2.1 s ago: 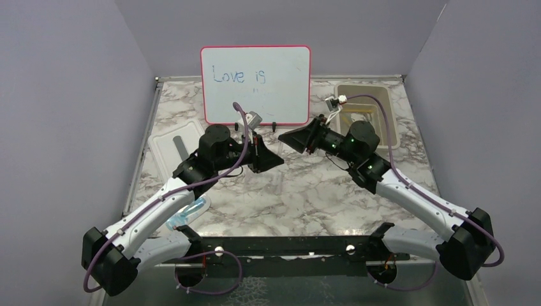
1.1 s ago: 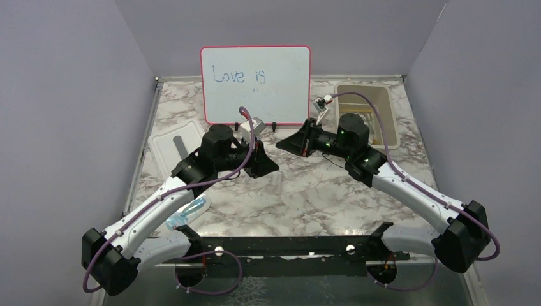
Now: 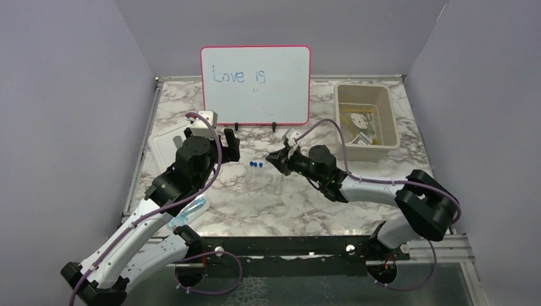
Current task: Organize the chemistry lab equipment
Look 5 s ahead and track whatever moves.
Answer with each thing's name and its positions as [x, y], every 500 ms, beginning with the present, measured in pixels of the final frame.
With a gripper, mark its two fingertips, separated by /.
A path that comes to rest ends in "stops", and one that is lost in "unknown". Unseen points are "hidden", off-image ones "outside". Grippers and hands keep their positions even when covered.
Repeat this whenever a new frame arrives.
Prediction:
white bin lid: [182, 150] [182, 150] [182, 150] [182, 150] [182, 150] [182, 150] [182, 150] [182, 151] [186, 157] stops
robot's left gripper: [213, 138]/[237, 139] [213, 138]/[237, 139] [213, 138]/[237, 139] [213, 138]/[237, 139] [213, 138]/[237, 139] [212, 138]/[237, 139] [212, 138]/[237, 139] [213, 150]/[231, 147] [209, 144]/[219, 141] [207, 148]/[217, 145] [211, 151]/[214, 150]
robot's right gripper: [267, 156]/[268, 154] [263, 159]/[265, 157] [263, 161]/[265, 159] [264, 161]/[265, 159] [263, 162]/[265, 159] [263, 166]/[266, 162] [262, 159]/[271, 150] [277, 154]/[287, 150] [279, 164]/[285, 162] [276, 169]/[282, 167] [267, 163]/[273, 161]

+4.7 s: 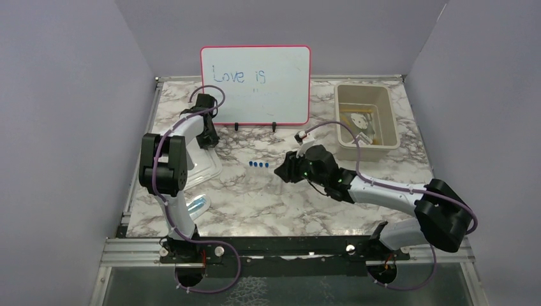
white bin lid: [187, 158] [188, 161] [192, 161] [196, 161] [199, 161] [200, 159] [211, 146] [261, 91] [322, 84] [362, 104] [363, 110]
blue and white packet: [188, 212] [188, 212] [188, 212] [187, 212] [189, 214] [194, 217] [198, 220] stops
robot's left gripper: [209, 148]/[213, 147] [212, 153]/[214, 152] [215, 152]/[218, 151] [219, 149]/[222, 147] [222, 149]/[224, 147] [218, 151]/[225, 147] [204, 124]/[225, 115] [195, 112]/[219, 106] [238, 109]/[257, 106] [288, 102]/[308, 101] [319, 115]/[335, 114]
robot's right gripper: [275, 170]/[281, 168] [264, 161]/[270, 159] [245, 163]/[253, 161] [221, 171]/[232, 168] [219, 171]/[227, 170] [220, 171]/[223, 171] [226, 148]/[228, 148] [273, 109]/[274, 110] [354, 88]/[355, 90] [381, 120]/[381, 122] [388, 124]/[388, 127]

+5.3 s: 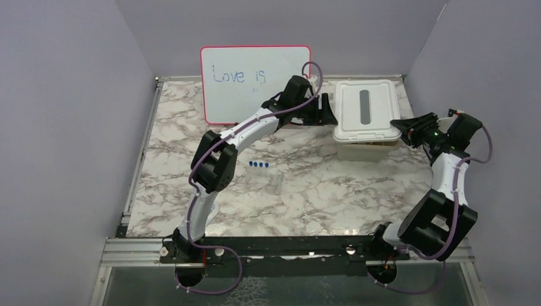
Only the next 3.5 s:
robot's left gripper: [325, 123]/[337, 122] [329, 124]/[340, 124] [330, 127]/[342, 126] [334, 125]/[344, 125] [332, 128]/[343, 128] [327, 123]/[337, 123] [315, 114]/[329, 116] [259, 115]/[285, 119]
robot's right gripper: [393, 122]/[394, 126] [400, 122]/[405, 133] [393, 120]/[403, 131] [395, 127]/[403, 134] [398, 129]/[405, 134] [394, 125]/[399, 129] [395, 119]/[403, 125] [390, 115]/[413, 127]

